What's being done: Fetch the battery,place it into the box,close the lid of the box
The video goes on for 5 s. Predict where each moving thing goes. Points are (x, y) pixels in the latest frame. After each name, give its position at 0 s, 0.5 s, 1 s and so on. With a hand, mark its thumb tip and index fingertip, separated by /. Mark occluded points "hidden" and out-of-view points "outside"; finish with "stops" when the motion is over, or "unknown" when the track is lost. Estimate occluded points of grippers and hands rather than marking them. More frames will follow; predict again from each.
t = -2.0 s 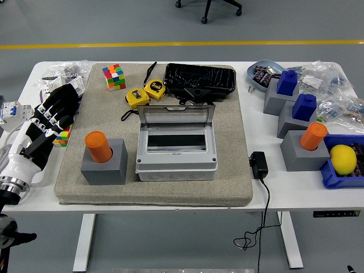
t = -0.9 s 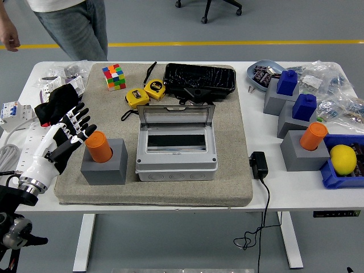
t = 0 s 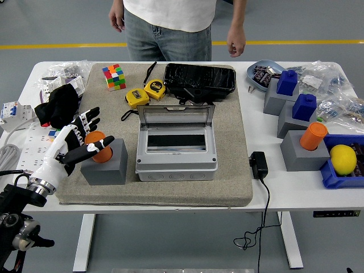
orange cylindrical battery: (98, 147) (98, 147) (98, 147) (98, 147) (99, 146) (99, 146) (98, 146) (96, 148) (96, 149) (92, 149) (88, 148)
left robot hand: (113, 138)/(99, 108) (117, 146)/(101, 111) (119, 145)/(104, 114) (122, 145)/(108, 117) (126, 146)/(113, 119) (125, 145)/(113, 121) (125, 144)/(113, 125) (125, 143)/(114, 139) (125, 144)/(111, 145) (121, 142)/(107, 146) (116, 136)/(101, 142)
human hand on the left: (122, 28)/(121, 31) (139, 39)/(136, 44) outside outside outside (133, 32)/(131, 34) (133, 37)/(131, 38) stops
human hand on the right: (230, 52)/(231, 56) (221, 39)/(222, 44) (220, 42)/(220, 46) (220, 44)/(221, 49) (220, 45)/(221, 51) (217, 47)/(218, 53) (214, 49)/(215, 55) stops

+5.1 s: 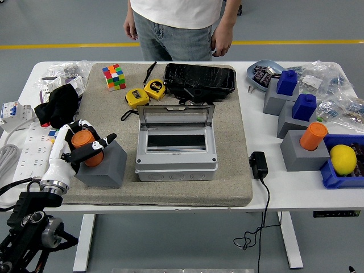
orange cylindrical battery: (88, 148) (87, 146) (86, 130) (121, 126) (159, 146) (170, 146) (174, 142) (173, 137) stops
left robot hand: (115, 135)/(100, 140) (115, 128)/(98, 133) (119, 114)/(101, 118) (167, 127)/(142, 126) (203, 159)/(176, 148) (212, 160)/(187, 150) (214, 154)/(191, 144) (211, 148)/(189, 137) (209, 143)/(187, 135) (209, 143)/(188, 135) (212, 149)/(196, 133)
human hand on the left: (134, 39)/(132, 39) (134, 39)/(132, 39) (135, 39)/(133, 39) (134, 33)/(131, 32) (137, 24)/(135, 24) (134, 30)/(131, 29) stops
human hand on the right: (213, 49)/(213, 56) (213, 49)/(214, 56) (213, 48)/(214, 55) (168, 96)/(179, 100) (169, 109)/(176, 118) (170, 107)/(171, 118) stops

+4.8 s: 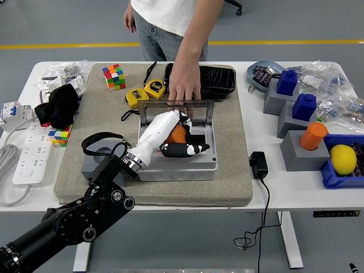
tinted transparent box lid: (176, 113) (176, 111) (176, 112) (176, 112) (176, 112) (176, 112) (176, 112) (176, 113) (176, 118) (180, 135) (180, 139)
left robot hand: (209, 147)/(189, 137) (216, 151)/(207, 126) (238, 157)/(235, 144) (146, 30)/(177, 31) (135, 35)/(137, 34) (183, 82)/(172, 69) (185, 105)/(166, 82) (191, 117)/(174, 98) (198, 131)/(184, 109) (208, 166)/(195, 140) (207, 140)/(201, 117)

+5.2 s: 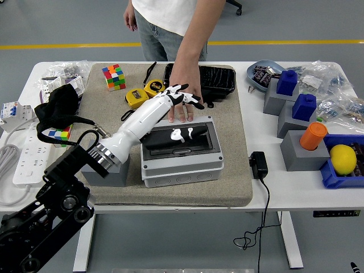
left robot hand: (207, 129)/(203, 108) (120, 78)/(134, 71) (31, 48)/(56, 47) (60, 73)/(51, 61) (54, 76)/(45, 74) (58, 79)/(40, 84) (60, 81)/(42, 86) (61, 83)/(43, 88) (61, 86)/(44, 90) stops
human hand on the left: (133, 30)/(130, 29) (100, 30)/(97, 31) (36, 36)/(31, 41) outside outside outside outside outside outside outside outside

